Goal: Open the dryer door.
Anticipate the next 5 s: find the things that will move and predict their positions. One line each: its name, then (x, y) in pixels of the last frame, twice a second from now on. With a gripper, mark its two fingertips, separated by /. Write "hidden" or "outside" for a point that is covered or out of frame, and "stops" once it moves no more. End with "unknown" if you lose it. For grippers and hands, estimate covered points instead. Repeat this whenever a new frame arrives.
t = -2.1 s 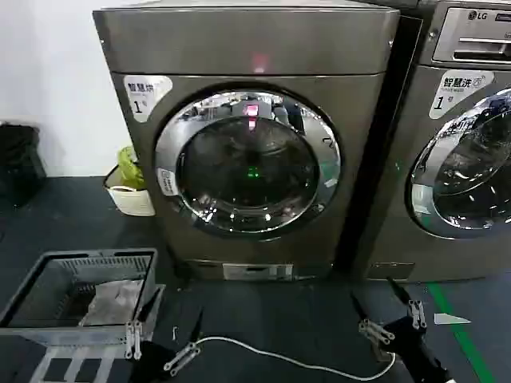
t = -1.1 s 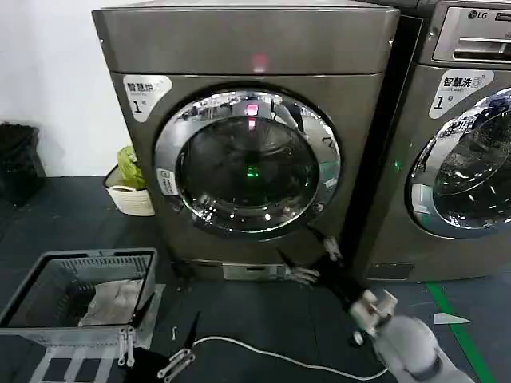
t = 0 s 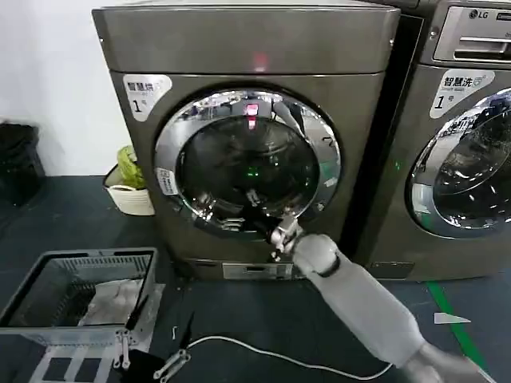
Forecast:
round chrome and glass dryer door: (248, 162) (248, 162) (251, 161) (248, 163) (245, 170) (241, 187) (238, 204) (250, 218) (264, 224) (264, 224) (270, 227)
left gripper: (148, 296)/(194, 311) (145, 294)/(190, 310) (143, 296)/(190, 310) (141, 297)/(189, 310) (125, 293)/(174, 304) (88, 282)/(138, 290) (52, 271)/(101, 277) (60, 266)/(107, 273) (91, 254)/(134, 266) (129, 245)/(164, 265) (167, 240)/(201, 272)
right gripper: (210, 211)/(234, 188) (190, 203)/(212, 180) (172, 199)/(196, 176) (161, 204)/(183, 179) (159, 223)/(175, 192) (170, 263)/(175, 221) (180, 302)/(176, 250) (209, 341)/(201, 278) (237, 346)/(227, 282) (272, 316)/(271, 263) (334, 321)/(337, 266)

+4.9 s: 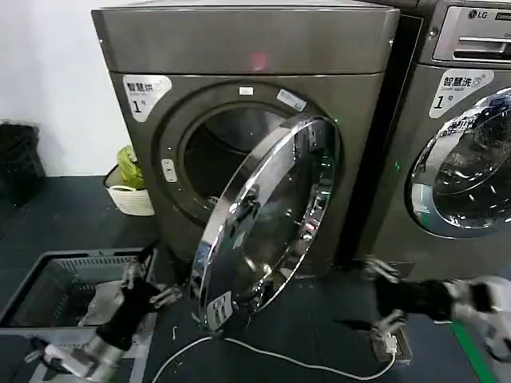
round chrome and glass dryer door: (264, 224) (291, 236) (318, 247) (351, 247) (391, 229) (430, 211) (426, 207) stops
left gripper: (158, 240)/(192, 273) (203, 238)/(237, 269) (248, 236)/(282, 264) (291, 226)/(325, 256) (328, 214)/(360, 247) (365, 202)/(395, 238) (364, 217)/(394, 252) (293, 243)/(320, 281) (175, 282)/(197, 298) (105, 290)/(102, 307) (93, 283)/(80, 306)

